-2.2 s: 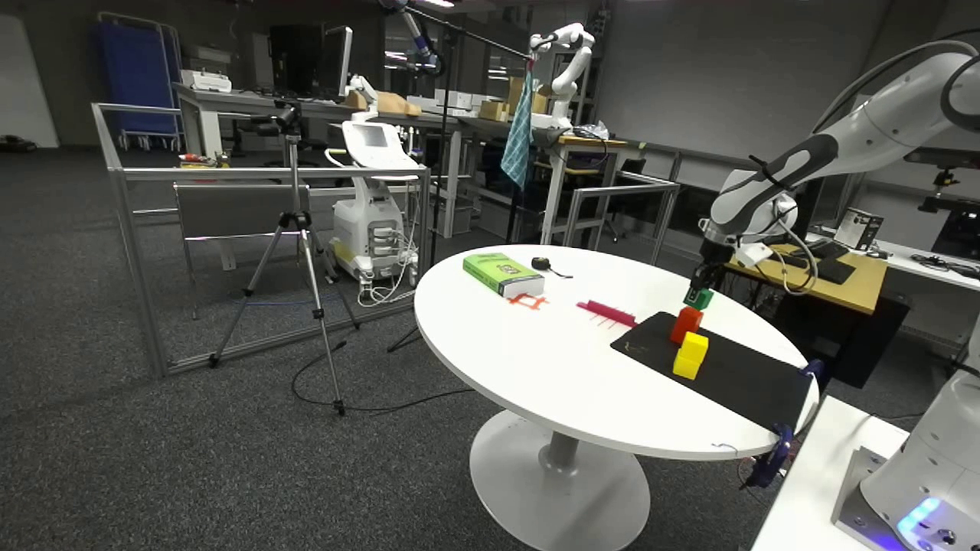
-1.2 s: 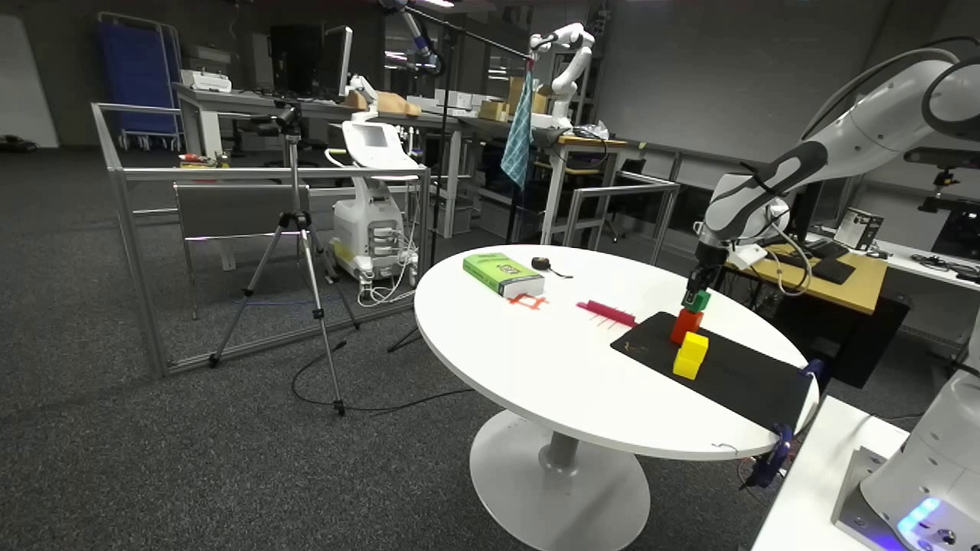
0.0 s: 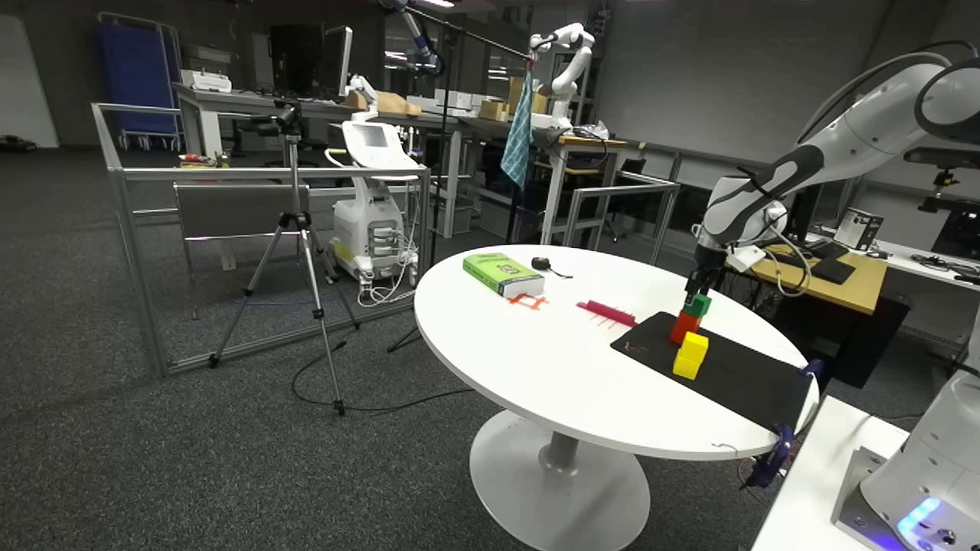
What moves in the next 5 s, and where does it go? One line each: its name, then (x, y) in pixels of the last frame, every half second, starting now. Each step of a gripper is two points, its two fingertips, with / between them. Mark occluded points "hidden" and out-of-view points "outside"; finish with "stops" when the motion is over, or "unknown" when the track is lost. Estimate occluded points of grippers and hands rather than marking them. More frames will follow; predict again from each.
gripper: (702, 295)/(689, 304) (702, 281)/(688, 289) (714, 277)/(704, 285) (718, 319)/(721, 333) (706, 320)/(715, 341) (705, 326)/(708, 346) (700, 332)/(698, 351) (689, 328)/(682, 344) (693, 329)/(685, 346) (696, 330)/(688, 348) (701, 336)/(696, 354)

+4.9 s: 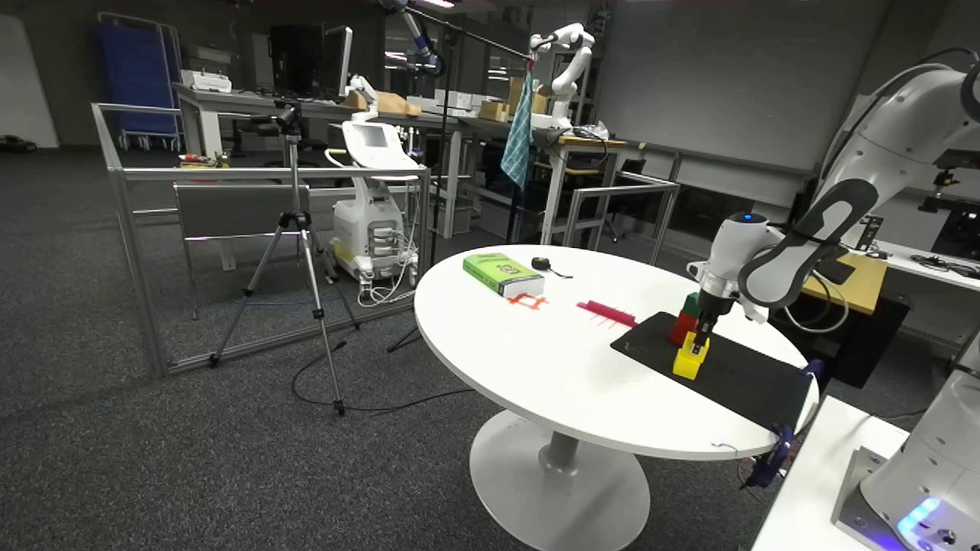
yellow block: (695, 346) (695, 342) (695, 314) (705, 271) (711, 256) (712, 277) stops
gripper: (700, 334)/(694, 352) (700, 341)/(697, 353) (701, 314)/(698, 325) (713, 251)/(708, 257) (722, 259)/(714, 265) (721, 278)/(711, 283) stops

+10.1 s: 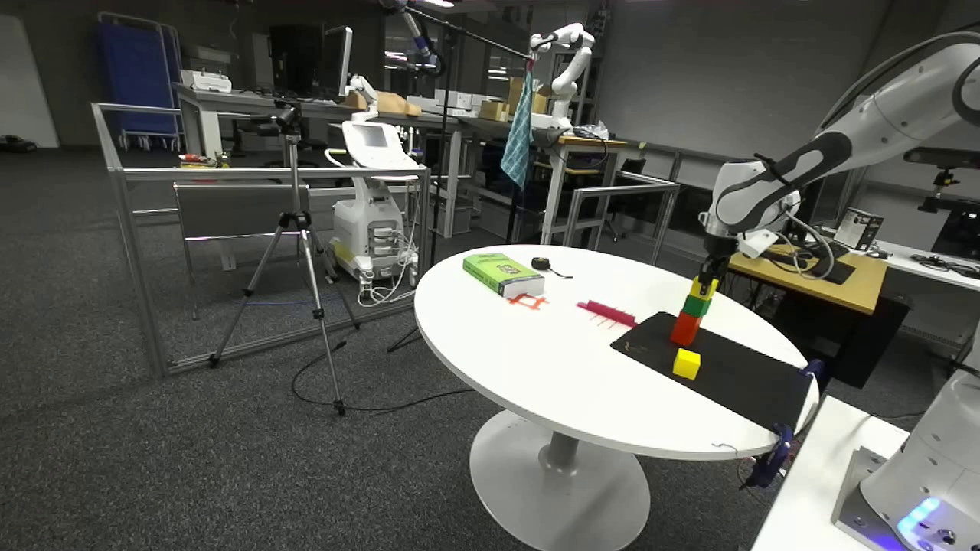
gripper: (712, 288)/(704, 295) (715, 283)/(702, 295) (716, 268)/(702, 279) (726, 268)/(718, 281) (710, 311)/(713, 329) (698, 322)/(701, 342) (699, 323)/(701, 343) (706, 330)/(706, 350) (707, 345)/(704, 364) (693, 351)/(688, 370) (684, 353)/(679, 368)

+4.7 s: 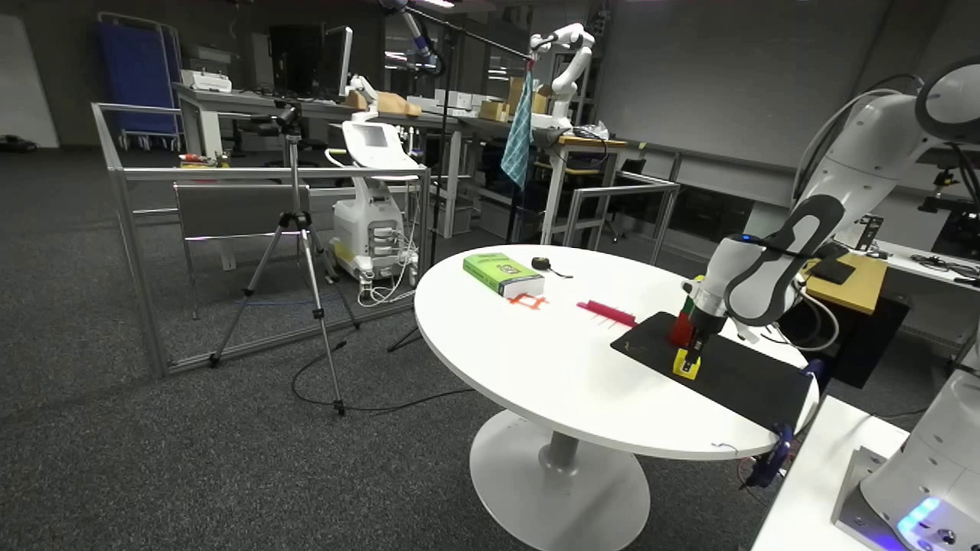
yellow block: (686, 364) (688, 363) (691, 359) (697, 335) (709, 281) (728, 247) (720, 259) stops
gripper: (689, 352)/(684, 370) (681, 355)/(678, 367) (685, 354)/(682, 365) (688, 331)/(684, 341) (705, 268)/(699, 275) (726, 242)/(718, 249) (718, 256)/(709, 260) stops

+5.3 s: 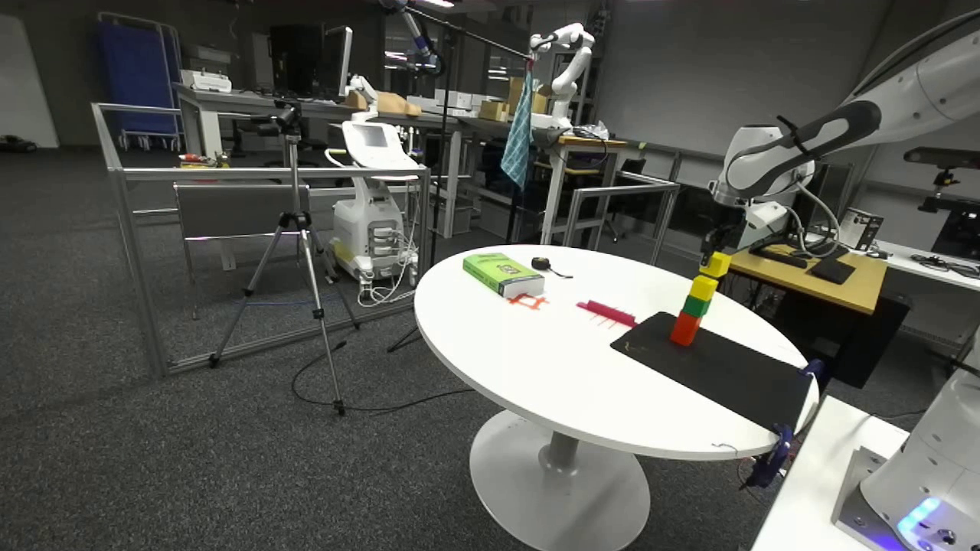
gripper: (713, 260)/(704, 266) (713, 260)/(705, 266) (714, 261)/(706, 266) (713, 262)/(705, 267) (711, 265)/(703, 270) (708, 266)/(700, 271) (708, 267)/(700, 272) (709, 266)/(700, 272) (712, 261)/(699, 269) (717, 227)/(703, 230) (740, 173)/(725, 173)

